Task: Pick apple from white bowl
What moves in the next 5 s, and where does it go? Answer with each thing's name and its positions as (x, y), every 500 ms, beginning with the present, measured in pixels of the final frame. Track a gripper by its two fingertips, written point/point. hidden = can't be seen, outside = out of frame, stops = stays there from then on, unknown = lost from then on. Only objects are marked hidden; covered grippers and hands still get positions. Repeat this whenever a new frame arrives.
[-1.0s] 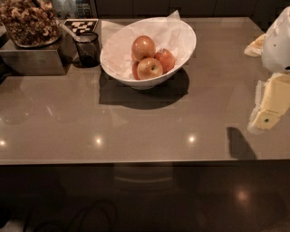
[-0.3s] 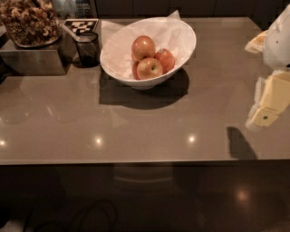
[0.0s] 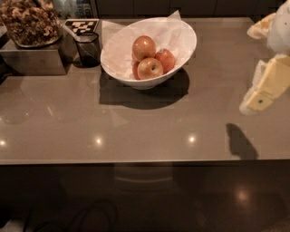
robot gripper: (245, 110)/(249, 33) (229, 74)/(244, 8) (227, 58)/(247, 0) (220, 59)/(238, 0) (205, 60)/(216, 0) (173, 62)/(178, 10) (159, 60)/(165, 16) (156, 57)/(163, 19) (152, 54)/(161, 22) (152, 50)/(155, 30) (141, 50)/(146, 27)

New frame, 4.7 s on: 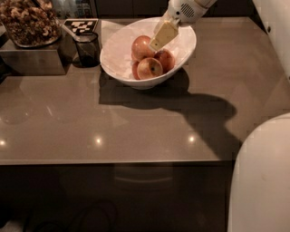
robot gripper: (152, 49)/(155, 31) (136, 50)/(141, 25) (129, 49)/(136, 22) (128, 47)/(136, 20) (129, 48)/(137, 21) (129, 49)/(137, 23) (130, 53)/(139, 28) (131, 58)/(141, 34) (133, 60)/(143, 38) stops

